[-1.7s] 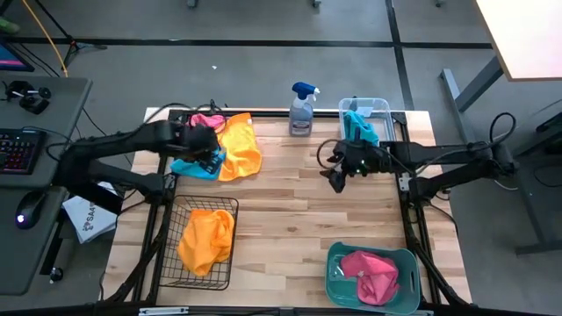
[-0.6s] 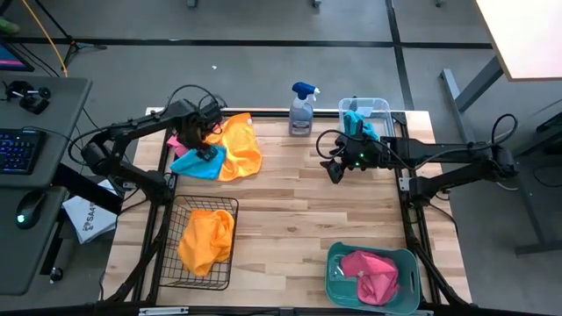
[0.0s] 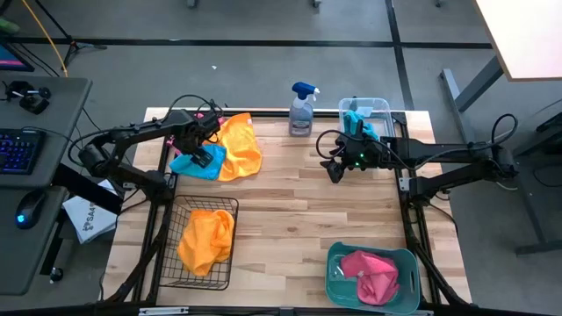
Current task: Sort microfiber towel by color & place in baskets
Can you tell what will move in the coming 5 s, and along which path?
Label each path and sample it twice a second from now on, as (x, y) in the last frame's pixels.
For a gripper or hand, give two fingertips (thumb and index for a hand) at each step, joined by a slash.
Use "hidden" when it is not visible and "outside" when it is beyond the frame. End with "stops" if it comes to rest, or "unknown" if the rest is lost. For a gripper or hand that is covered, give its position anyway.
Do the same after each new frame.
blue microfiber towel: (198, 162) (200, 161) (209, 144) (243, 126) (278, 142) (287, 151) (301, 143) (334, 127) (365, 115) (360, 128) (361, 135)
robot's left gripper: (184, 151)/(193, 158) (188, 150)/(195, 157) (196, 142)/(196, 142) (231, 118)/(231, 118) (272, 128)/(272, 128) (281, 133)/(281, 133) (283, 130)/(283, 132) (230, 126)/(235, 135) (241, 132)/(244, 137) stops
robot's right gripper: (320, 163)/(329, 153) (320, 163)/(329, 153) (317, 155)/(325, 146) (314, 135)/(321, 123) (287, 147)/(294, 131) (285, 154)/(289, 136) (287, 146)/(287, 145) (339, 123)/(339, 122) (369, 111)/(369, 111) (358, 134)/(359, 134) (352, 136)/(360, 134)

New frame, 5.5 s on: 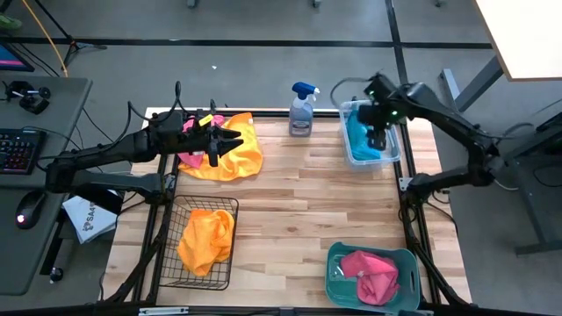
orange microfiber towel: (230, 152) (230, 152) (230, 152) (230, 152) (230, 152) (230, 152) (228, 157) (216, 182) (205, 208) (196, 227) (196, 228)
robot's left gripper: (241, 135)/(243, 140) (241, 135)/(243, 140) (240, 134)/(243, 140) (241, 133)/(244, 139) (229, 148)/(234, 156) (224, 148)/(231, 155) (228, 154)/(234, 160) (239, 153)/(240, 153) (216, 161)/(216, 161) (183, 204)/(183, 204) (201, 230)/(201, 230)
robot's right gripper: (365, 136)/(367, 126) (357, 136)/(357, 136) (358, 137)/(358, 137) (349, 120)/(349, 120) (331, 145)/(331, 144) (329, 173)/(333, 160) (326, 177)/(331, 165) (324, 174)/(328, 162) (314, 153)/(320, 140) (315, 146)/(321, 135) (316, 146)/(322, 133)

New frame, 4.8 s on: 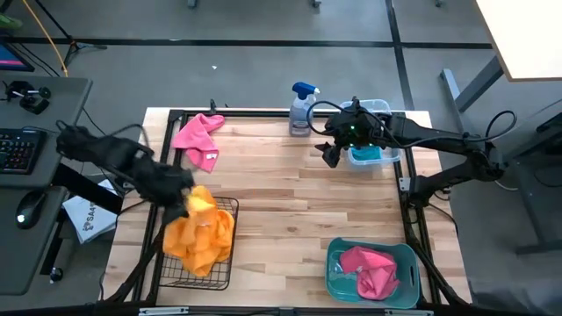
orange microfiber towel: (195, 225) (200, 236) stops
pink microfiber towel: (198, 140) (198, 140) (198, 140) (198, 140) (198, 140) (198, 140) (198, 140) (222, 150) (244, 158) (262, 165) (272, 168)
robot's left gripper: (188, 214)/(188, 214) (190, 253)/(190, 253) (201, 244)/(202, 246) (211, 223)/(211, 233) (201, 151)/(211, 157) (194, 149)/(205, 154) (193, 145)/(203, 149) (220, 159)/(220, 159) (244, 147)/(244, 147) (259, 157)/(259, 157) (269, 152)/(269, 153)
robot's right gripper: (315, 146)/(322, 134) (316, 145)/(322, 133) (317, 147)/(322, 134) (317, 147)/(322, 134) (316, 146)/(323, 134) (315, 143)/(322, 131) (315, 143)/(323, 132) (315, 152)/(322, 140) (280, 159)/(281, 146) (272, 170)/(272, 153) (272, 166)/(272, 165)

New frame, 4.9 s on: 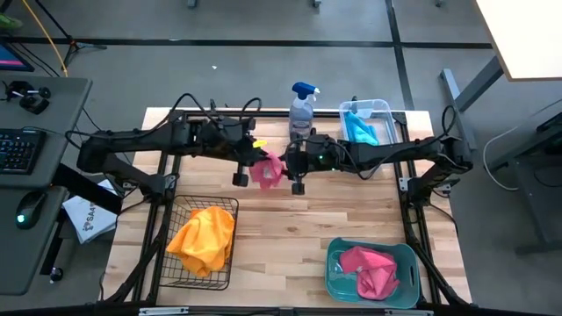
pink microfiber towel: (267, 169) (284, 163) (340, 225) (354, 252) (359, 269) (354, 270) stops
robot's left gripper: (269, 155)/(269, 156) (244, 139)/(245, 147) (236, 140)/(241, 148) (240, 139)/(245, 148) (240, 135)/(243, 144) (240, 134)/(243, 143) (240, 134)/(243, 143) (240, 136)/(243, 145) (237, 140)/(237, 142) (228, 156)/(228, 156) (224, 154)/(224, 154)
robot's right gripper: (272, 169)/(272, 161) (289, 158)/(289, 158) (342, 209)/(342, 209) (366, 254)/(366, 254) (370, 282)/(370, 282) (356, 276)/(356, 276) (361, 279)/(363, 276) (363, 287)/(364, 275) (325, 182)/(328, 177) (339, 164)/(340, 164) (347, 172)/(347, 172)

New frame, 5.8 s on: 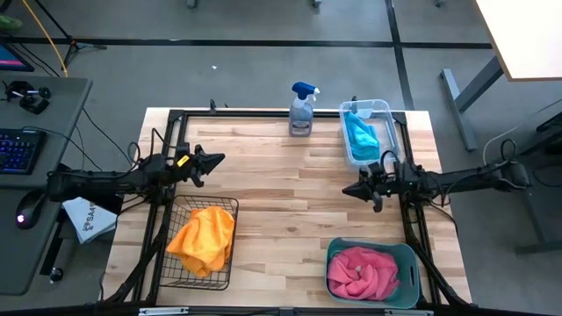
human hand: outside outside outside outside outside outside outside outside outside (0, 267)/(10, 255) (1, 227)/(21, 210)
robot's left gripper: (225, 156)/(225, 156) (223, 167)/(223, 167) (221, 168)/(221, 168) (221, 169)/(221, 169) (221, 168)/(221, 168) (221, 177)/(221, 177) stops
robot's right gripper: (342, 191)/(342, 191) (344, 197)/(344, 197) (357, 185)/(357, 185) stops

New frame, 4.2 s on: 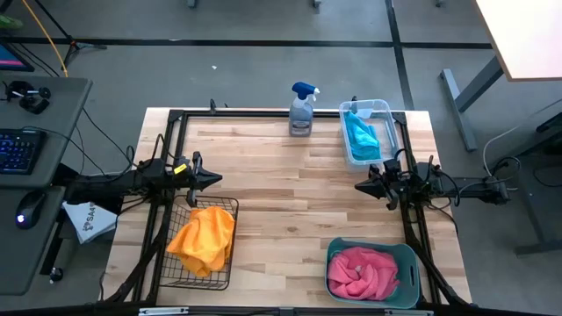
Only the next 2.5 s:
human hand: outside (0, 257)/(12, 244) (2, 216)/(24, 198) (6, 213)/(23, 197) (9, 211)/(22, 196) (11, 209)/(21, 196)

